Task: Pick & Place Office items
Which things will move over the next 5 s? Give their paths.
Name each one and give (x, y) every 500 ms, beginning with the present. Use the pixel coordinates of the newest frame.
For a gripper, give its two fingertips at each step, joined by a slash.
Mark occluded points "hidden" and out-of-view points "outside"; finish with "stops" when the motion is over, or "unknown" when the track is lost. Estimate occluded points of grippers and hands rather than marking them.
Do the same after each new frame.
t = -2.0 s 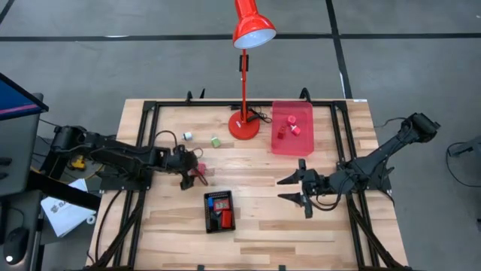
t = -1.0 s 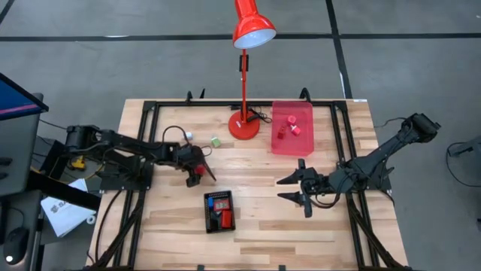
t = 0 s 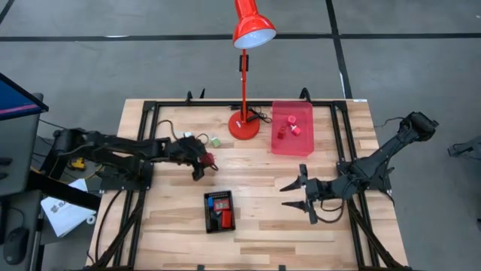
red block: (207, 160) (221, 181) (235, 202) (243, 204) (246, 205) (247, 204) (247, 207) (247, 213) (270, 202) (305, 135) hidden
robot's left gripper: (209, 155)/(212, 164) (217, 175)/(216, 184) (241, 198)/(237, 208) (250, 203)/(245, 213) (252, 203)/(246, 213) (252, 203)/(247, 213) (252, 203)/(246, 213) (248, 196)/(241, 209) (219, 172)/(217, 186) (214, 164)/(213, 178) (213, 164)/(211, 179)
robot's right gripper: (282, 203)/(280, 191) (275, 214)/(273, 203) (257, 220)/(253, 205) (255, 216)/(251, 200) (251, 216)/(247, 199) (246, 216)/(241, 200) (244, 213)/(241, 205) (246, 215)/(244, 209) (269, 207)/(268, 200) (300, 135)/(305, 132) (302, 125)/(307, 124)

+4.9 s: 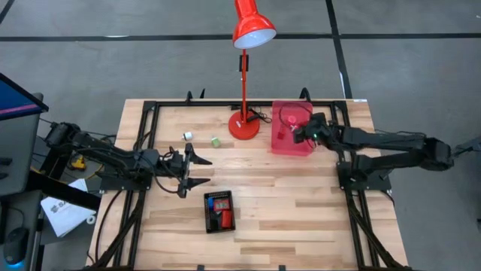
pink and white stamp: (295, 130) hidden (291, 122) stops
robot's left gripper: (213, 164)/(211, 179) (213, 164)/(211, 179) (213, 165)/(211, 179) (210, 156)/(212, 169) (200, 136)/(208, 146) (188, 117)/(199, 122) (188, 127)/(196, 135) (183, 127)/(189, 137) (183, 130)/(188, 140) (186, 132)/(190, 140) (186, 136)/(188, 140)
robot's right gripper: (302, 125)/(306, 124) (298, 127)/(303, 126) (293, 124)/(303, 121) (283, 131)/(291, 125) (280, 154)/(286, 146) (278, 172)/(282, 162) (275, 194)/(277, 182) (276, 200)/(277, 188) stops

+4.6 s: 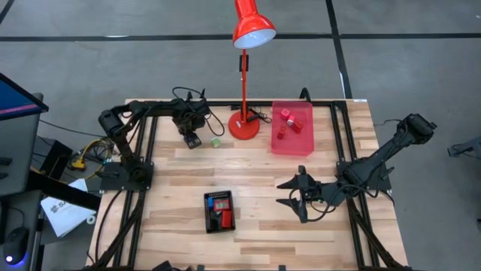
small white stamp: hidden hidden hidden (232, 195) (244, 206) (245, 218) (243, 225) (245, 223) (245, 222) (247, 222) (251, 224)
robot's left gripper: (186, 134)/(189, 139) (189, 136)/(191, 140) (214, 143)/(214, 148) (233, 194)/(230, 199) (249, 205)/(245, 210) (247, 221)/(243, 225) (248, 226)/(242, 230) (249, 224)/(244, 229) (248, 225)/(243, 229) (249, 224)/(243, 228) (250, 218)/(244, 223)
robot's right gripper: (276, 200)/(277, 188) (277, 201)/(278, 188) (274, 204)/(274, 190) (270, 219)/(267, 205) (268, 228)/(263, 213) (254, 231)/(248, 216) (253, 234)/(246, 219) (250, 232)/(243, 217) (247, 231)/(241, 217) (246, 227)/(242, 217) (248, 228)/(245, 221)

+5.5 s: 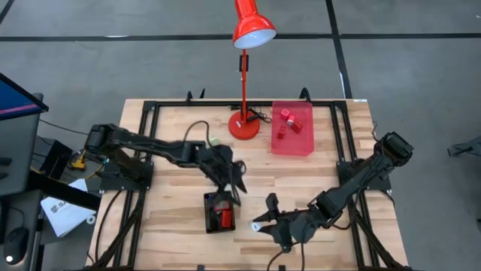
small white stamp: (256, 226) (266, 197) hidden hidden hidden hidden hidden (293, 132) stops
small green stamp: (215, 142) (215, 142) (215, 142) (215, 142) (215, 142) (215, 142) (215, 142) (215, 142) (215, 142) hidden (230, 146)
robot's left gripper: (246, 195)/(240, 205) (219, 158)/(221, 169) (210, 147)/(213, 158) (207, 154)/(209, 166) (207, 156)/(209, 167) (207, 156)/(209, 167) (205, 156)/(207, 167) (204, 150)/(207, 161) (199, 139)/(205, 146) (209, 136)/(217, 139) (211, 138)/(219, 139)
robot's right gripper: (256, 230)/(254, 223) (266, 187)/(268, 180) (291, 134)/(295, 130) (290, 127)/(295, 124) (297, 132)/(301, 130) (295, 134)/(303, 128) (273, 141)/(278, 135) (248, 148)/(253, 141) (241, 155)/(246, 146) (251, 165)/(255, 156) (256, 179)/(259, 168)

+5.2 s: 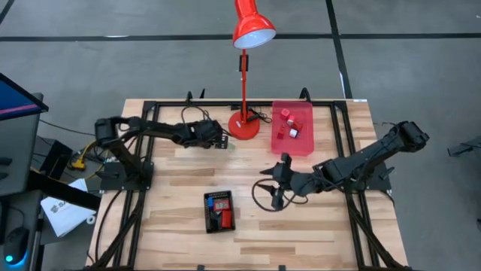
small green stamp: (230, 146) (236, 148) (242, 150) hidden hidden hidden hidden hidden hidden hidden hidden
robot's left gripper: (212, 141)/(220, 142) (219, 140)/(226, 145) (220, 142)/(226, 149) (209, 142)/(216, 150) (208, 144)/(214, 152) (203, 146)/(209, 155) (187, 142)/(194, 150) (183, 144)/(191, 152) stops
robot's right gripper: (257, 184)/(260, 173) (264, 186)/(267, 175) (258, 173)/(265, 166) (244, 156)/(252, 152) (241, 152)/(249, 149) (246, 161)/(247, 150) (252, 155)/(245, 146) (250, 150)/(243, 143) (250, 151)/(245, 144) (250, 168)/(247, 163) (255, 150)/(254, 144)

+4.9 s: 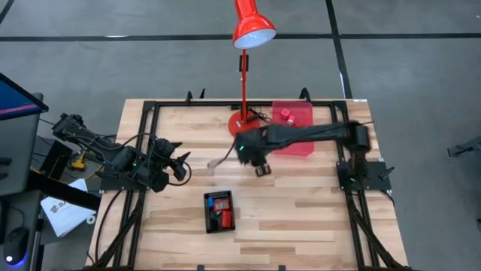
robot's left gripper: (183, 143)/(190, 151) (183, 145)/(191, 153) (183, 146)/(190, 154) (184, 146)/(191, 154) (184, 145)/(191, 153) (184, 145)/(191, 153) (183, 147)/(190, 155) (184, 144)/(191, 152) (184, 142)/(192, 150) (184, 155)/(189, 164) (187, 153)/(189, 161)
robot's right gripper: (252, 161)/(250, 155) (277, 127)/(280, 121) (291, 124)/(294, 119) (295, 130)/(298, 126) (294, 133)/(298, 129) (288, 132)/(292, 126) (271, 149)/(272, 140) (291, 166)/(291, 156) (305, 172)/(304, 166) stops

